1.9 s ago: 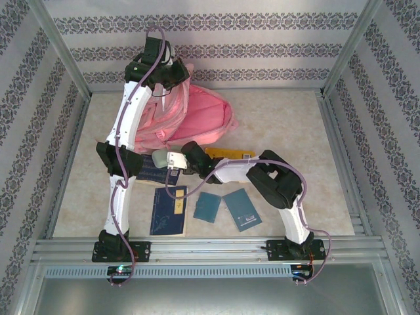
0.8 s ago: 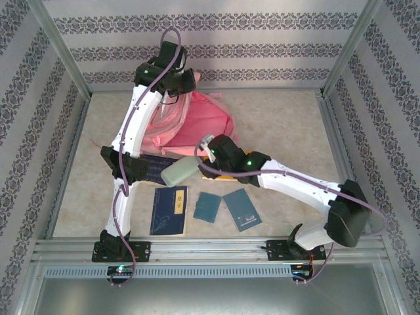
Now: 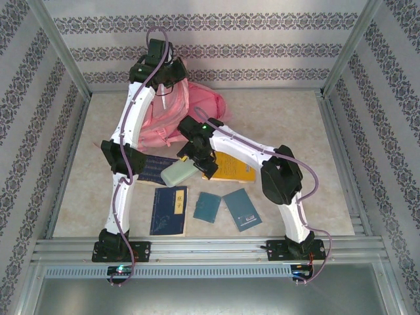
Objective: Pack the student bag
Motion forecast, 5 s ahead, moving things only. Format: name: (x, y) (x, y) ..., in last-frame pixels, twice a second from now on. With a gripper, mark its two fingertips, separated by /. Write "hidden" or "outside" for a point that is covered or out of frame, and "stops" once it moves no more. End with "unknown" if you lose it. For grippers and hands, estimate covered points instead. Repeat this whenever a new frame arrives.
pink backpack: (178, 114) (179, 114) (179, 114) (178, 115) (186, 121) (202, 132) (211, 138) (211, 136) (202, 129) stops
pale green case: (181, 171) (181, 171) (181, 171) (203, 159) (242, 142) (247, 136) (221, 136) (215, 135) (207, 127) stops
robot's left gripper: (183, 73)/(183, 73) (183, 73)/(183, 73) (183, 73)/(183, 73) (184, 72)/(184, 72) (187, 74)/(187, 74) (215, 94)/(216, 94) (214, 94)/(214, 94) (213, 91)/(213, 90) (213, 91)/(213, 91) (217, 96)/(218, 96) (218, 97)/(218, 96)
robot's right gripper: (186, 161)/(205, 176) (180, 157)/(195, 174) (181, 161)/(192, 175) (191, 146)/(202, 158) (248, 133)/(258, 143) (250, 128)/(262, 136) (220, 127)/(232, 137) (212, 117)/(231, 128) (234, 131)/(254, 132) (236, 190)/(252, 184) (233, 210)/(248, 203)

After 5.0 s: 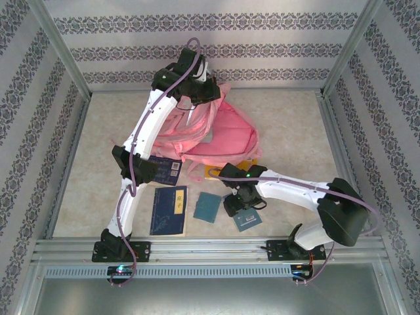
teal and white notebook: (242, 210) (247, 201) stops
robot's left gripper: (218, 97)/(218, 96) (217, 96)/(217, 96) (217, 97)/(218, 97) (218, 99)/(219, 99) (218, 100)/(219, 99) (218, 100)/(219, 99) (214, 105)/(224, 102) (219, 127)/(230, 128) (198, 160)/(208, 159) (231, 185)/(239, 187) (237, 183)/(245, 185)
robot's right gripper: (233, 211)/(248, 203) (237, 202)/(252, 198) (237, 193)/(258, 190) (236, 198)/(259, 196) (236, 199)/(257, 197) (239, 197)/(258, 195) (240, 189)/(261, 189) (222, 197)/(237, 196) (238, 187)/(254, 190) (254, 207)/(265, 217) (252, 213)/(261, 224)

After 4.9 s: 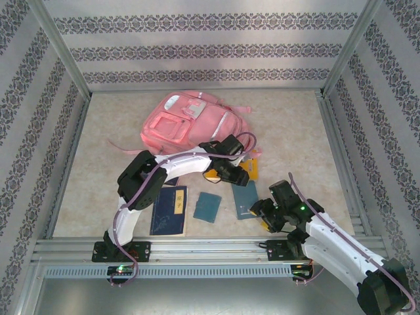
teal and white notebook: (247, 200) (247, 198) (247, 197) (247, 196) (248, 197) (249, 198) (249, 198) (249, 198) (249, 196) (253, 193) (252, 190)
robot's left gripper: (238, 182)/(245, 184) (238, 186)/(246, 188) (231, 195)/(239, 196) (224, 187)/(233, 188) (228, 189)/(237, 189) (230, 190)/(239, 190) (230, 191)/(241, 190) (231, 190)/(240, 189) (234, 186)/(241, 182) (237, 183)/(242, 179) (245, 183)/(248, 178)
robot's right gripper: (252, 213)/(261, 223) (253, 211)/(261, 223) (258, 189)/(267, 200) (258, 189)/(270, 198) (255, 199)/(265, 207) (255, 200)/(265, 207) (255, 200)/(265, 207) (257, 202)/(264, 207) stops

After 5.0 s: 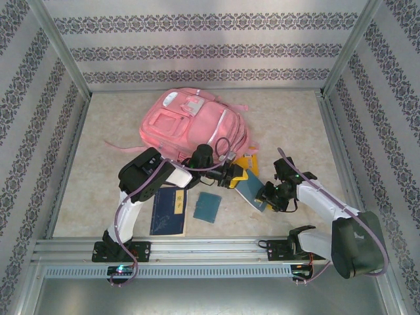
teal and white notebook: (252, 190) (251, 189) (246, 181) (237, 174) (221, 167) (215, 175) (213, 181) (238, 168) (265, 165) (269, 169) (267, 174)
robot's left gripper: (245, 183)/(248, 178) (244, 183)/(245, 183) (235, 167)/(237, 168) (221, 179)/(221, 182) (213, 177)/(213, 179) (203, 185)/(203, 187) (203, 190)/(202, 192) (214, 180)/(212, 198) (211, 140)/(225, 151) (198, 124)/(211, 122) (206, 114)/(217, 112)
robot's right gripper: (258, 200)/(265, 205) (257, 199)/(265, 205) (264, 169)/(278, 180) (252, 148)/(265, 159) (236, 152)/(248, 163) (224, 162)/(229, 172) (218, 172)/(219, 174) (247, 161)/(248, 163) (273, 159)/(275, 161) (273, 168)/(276, 170) (273, 172)/(275, 173)

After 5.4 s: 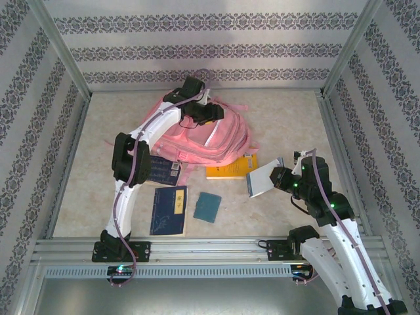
pink backpack: (195, 127) (196, 128) (199, 127) (204, 125) (205, 123) (206, 121) (207, 119) (208, 118) (211, 123) (211, 129) (211, 129)
teal and white notebook: (266, 178) (271, 172) (272, 156) (265, 135) (256, 127) hidden hidden hidden hidden hidden hidden
robot's left gripper: (214, 121)/(223, 118) (223, 129)/(223, 129) (215, 99)/(215, 99) (211, 97)/(211, 97) (211, 93)/(211, 93) (213, 87)/(213, 87) (208, 83)/(208, 82) (206, 83)/(207, 83) (211, 90)/(213, 88) (209, 105)/(217, 101) (193, 168)/(201, 165)
robot's right gripper: (272, 172)/(275, 173) (273, 171)/(276, 172) (283, 150)/(286, 151) (272, 130)/(274, 132) (252, 123)/(253, 125) (220, 117)/(221, 119) (207, 111)/(214, 119) (232, 121)/(240, 127) (252, 145)/(255, 146) (228, 185)/(236, 185) (223, 194)/(233, 194)

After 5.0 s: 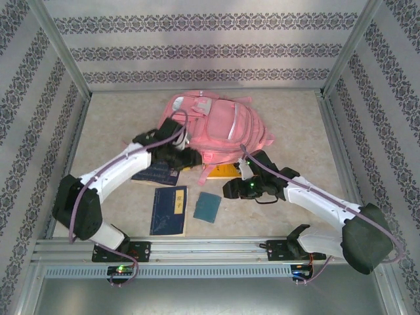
small teal wallet: (207, 207) (207, 207) (207, 207) (207, 207) (211, 193) (213, 184) (217, 173) (219, 165) (224, 161) (246, 165) (261, 174)
robot's left gripper: (193, 166)/(201, 164) (195, 195)/(203, 192) (199, 200)/(205, 198) (200, 200)/(205, 198) (196, 198)/(205, 194) (207, 187)/(214, 181) (214, 171)/(215, 170) (216, 161)/(216, 160) (217, 159)/(217, 155) (219, 125)/(224, 121) (229, 123)/(237, 120)
robot's right gripper: (223, 194)/(233, 194) (218, 201)/(226, 204) (212, 200)/(219, 204) (212, 199)/(217, 202) (220, 189)/(221, 190) (222, 180)/(222, 180) (223, 169)/(227, 174) (221, 157)/(223, 163) (224, 157)/(224, 158) (250, 163)/(251, 164) (262, 172)/(264, 173)

